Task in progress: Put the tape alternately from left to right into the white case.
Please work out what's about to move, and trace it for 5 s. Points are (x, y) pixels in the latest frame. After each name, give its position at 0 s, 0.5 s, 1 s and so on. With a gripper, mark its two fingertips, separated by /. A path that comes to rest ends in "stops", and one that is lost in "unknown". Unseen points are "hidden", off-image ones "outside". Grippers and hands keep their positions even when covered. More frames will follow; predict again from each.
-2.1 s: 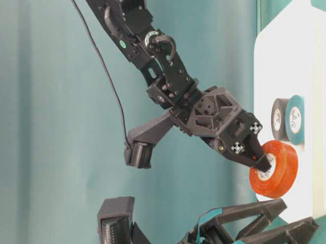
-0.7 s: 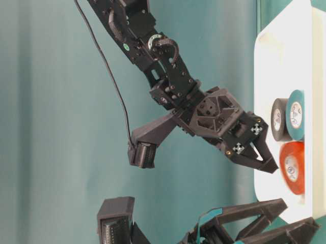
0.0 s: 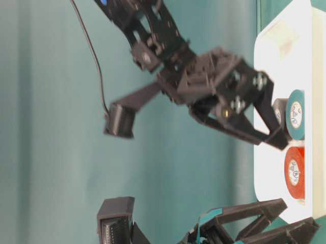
robot's left gripper: (277, 201)/(312, 226) (277, 201)/(312, 226) (277, 201)/(312, 226) (291, 208)/outside outside outside outside outside outside outside outside
robot's right gripper: (281, 154)/(258, 141) (313, 71)/(279, 84) (324, 42)/(288, 67) (325, 42)/(289, 67) (324, 42)/(288, 67) (323, 43)/(288, 67) (324, 42)/(289, 67) (323, 42)/(288, 67) (324, 42)/(289, 67) outside/(290, 65) outside/(290, 65)

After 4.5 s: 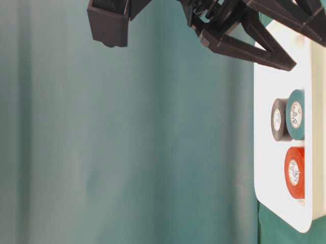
white tape roll: hidden hidden hidden (251, 190) (252, 182) (253, 174) (270, 170) (282, 166) stops
robot's left gripper: outside outside (281, 218)/(287, 223) (238, 188)/(242, 187) (234, 176)/(238, 172) (243, 178)/(247, 174) (242, 180)/(250, 171) (239, 182)/(253, 168) (234, 182)/(250, 170) (238, 186)/(261, 191) (257, 195)/(291, 221)
robot's right gripper: outside/(290, 65) outside/(290, 65) outside/(294, 64) outside/(295, 64) outside/(295, 64) outside/(296, 63) outside/(296, 63) outside/(296, 63) outside/(300, 58) stops

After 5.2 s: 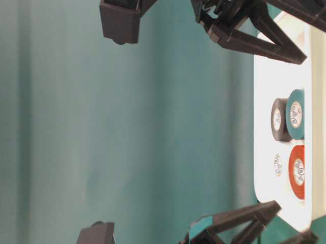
yellow tape roll: hidden hidden hidden hidden hidden hidden hidden hidden hidden (307, 21) (271, 46)
robot's left gripper: (269, 202)/(309, 239) (275, 207)/outside (274, 206)/outside (274, 205)/outside (269, 201)/(311, 241) (270, 202)/(312, 243) stops
robot's right gripper: outside/(301, 58) outside/(306, 53) outside outside outside outside outside outside outside (294, 24)/(290, 26) (260, 51)/(258, 51)

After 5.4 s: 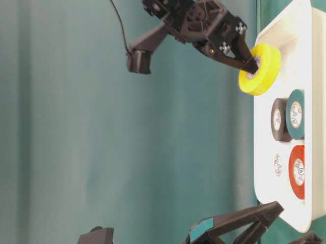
yellow tape roll: (260, 69) (262, 72) (270, 67) (287, 67) stops
robot's left gripper: (272, 203)/outside (272, 203)/outside (272, 203)/outside (271, 203)/outside (264, 196)/(305, 235) (262, 195)/(302, 233) (270, 175)/(309, 204) (321, 127)/outside outside outside outside
robot's right gripper: (252, 71)/(250, 69) (256, 71)/(255, 69) (259, 69)/(257, 67) (264, 74)/(251, 57) (254, 63)/(243, 52) (254, 24)/(242, 24) (256, 13)/(243, 16) (259, 12)/(246, 16) (262, 10)/(248, 14) (265, 8)/(251, 12) (269, 4)/(254, 9)

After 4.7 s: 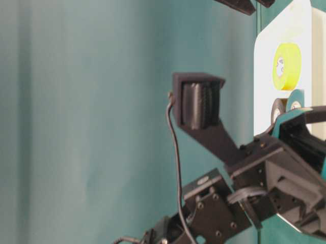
blue tape roll: hidden hidden hidden hidden (306, 83) (279, 66) (280, 59) (298, 57) (302, 56) stops
robot's left gripper: outside outside outside outside (301, 79)/(313, 80) (278, 60)/(287, 59) (275, 54)/(284, 53) (264, 55)/(296, 49) (264, 54)/(296, 48) (269, 81)/(307, 88) (286, 132)/outside
robot's right gripper: (268, 5)/(253, 10) (269, 3)/(255, 9) (270, 3)/(255, 8) (271, 1)/(256, 7) (272, 1)/(257, 7) (272, 1)/(257, 7) (271, 1)/(257, 7) (272, 1)/(257, 7) (271, 1)/(257, 7) (270, 2)/(256, 9) (273, 0)/(258, 9)

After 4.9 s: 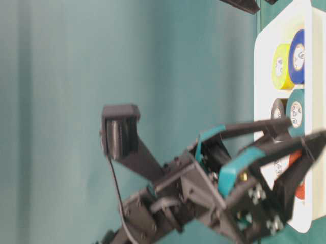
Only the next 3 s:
robot's left gripper: (281, 120)/(322, 135) (290, 154)/outside (286, 160)/outside (276, 182)/(316, 213) (260, 220)/outside outside outside
robot's right gripper: (272, 1)/(258, 9) outside/(261, 8) outside/(265, 5) outside/(269, 4) outside outside outside

